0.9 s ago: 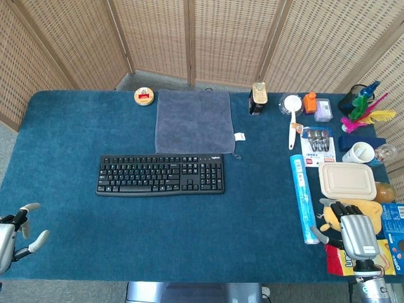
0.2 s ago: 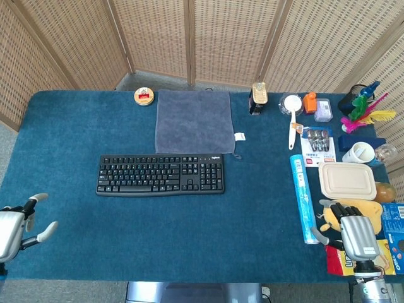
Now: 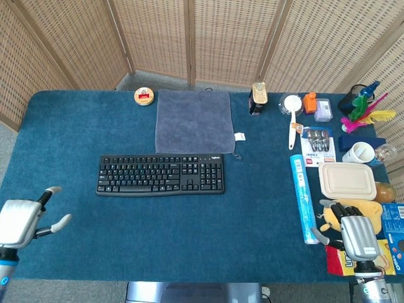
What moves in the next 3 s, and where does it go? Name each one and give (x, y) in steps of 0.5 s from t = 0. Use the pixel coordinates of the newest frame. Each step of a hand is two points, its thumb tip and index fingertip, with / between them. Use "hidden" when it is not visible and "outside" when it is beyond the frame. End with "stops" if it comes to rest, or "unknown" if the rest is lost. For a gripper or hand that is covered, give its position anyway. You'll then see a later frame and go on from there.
left hand: (71, 215)/(61, 188) (103, 196)/(94, 176) (124, 190)/(116, 175) (132, 191)/(123, 176) (134, 190)/(125, 175) (119, 190)/(111, 172) (84, 203)/(76, 181)
right hand: (312, 228)/(321, 201) (317, 228)/(326, 202) (319, 229)/(330, 205) (320, 229)/(331, 205) (320, 229)/(332, 205) (320, 228)/(332, 204) (317, 226)/(327, 200)

